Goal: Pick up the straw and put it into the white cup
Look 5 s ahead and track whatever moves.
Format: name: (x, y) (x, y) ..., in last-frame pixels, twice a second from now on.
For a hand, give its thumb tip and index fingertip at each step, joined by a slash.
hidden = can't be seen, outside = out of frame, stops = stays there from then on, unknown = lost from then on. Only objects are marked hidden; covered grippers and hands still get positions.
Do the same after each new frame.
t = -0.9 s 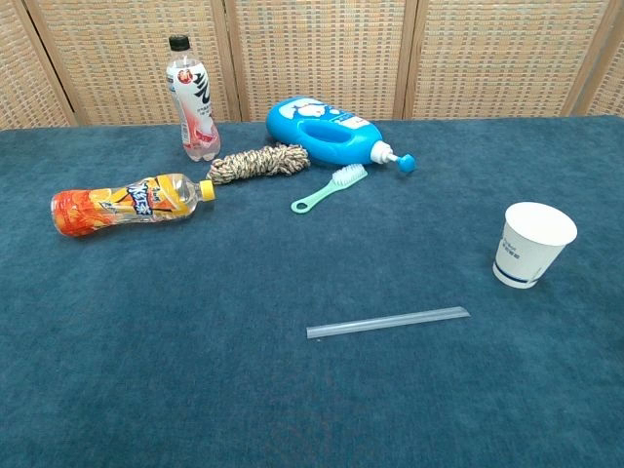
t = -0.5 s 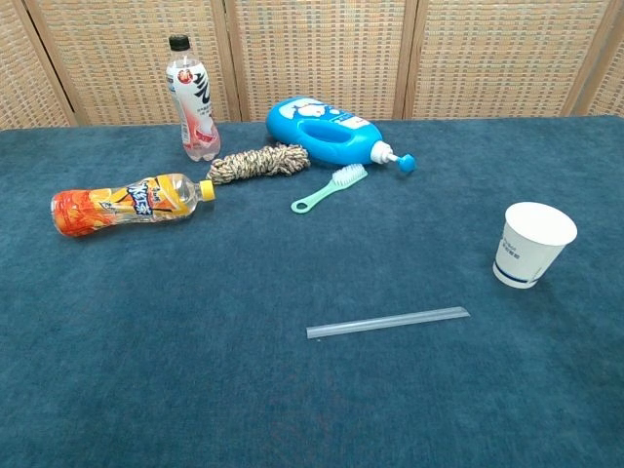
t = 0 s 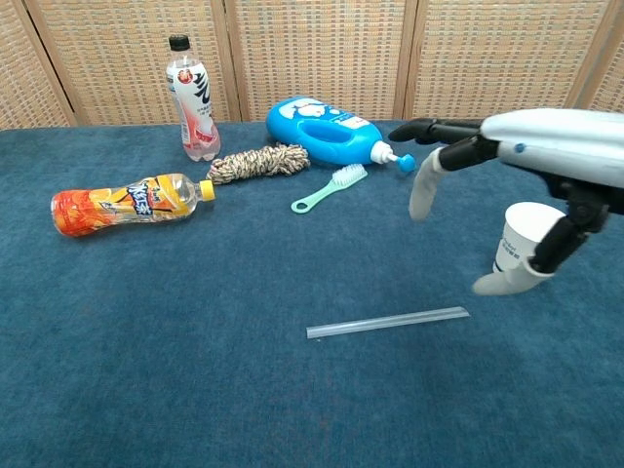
clear plastic straw: (388, 323) (388, 323) (388, 323) (388, 323) (386, 320) (374, 288) (361, 162) (421, 119) (488, 141) (503, 167) (509, 204)
five-fingered robot hand: (476, 288)/(417, 216) (342, 318)/(326, 288) (344, 327)/(333, 306) (351, 335)/(344, 318) (354, 334)/(348, 321) (341, 296)/(336, 285) (332, 149)/(326, 140) (399, 93)/(394, 86) (468, 113)/(463, 107) (482, 141)/(478, 133) (482, 166)/(486, 150)

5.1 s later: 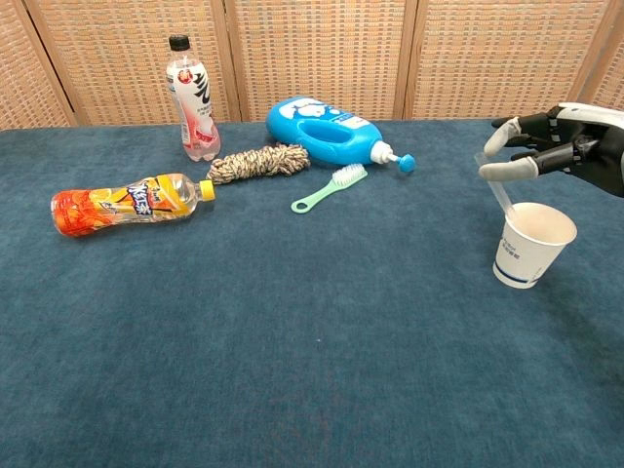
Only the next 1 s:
five-fingered robot hand: (482, 172)/(487, 153) (501, 168)/(498, 100) outside

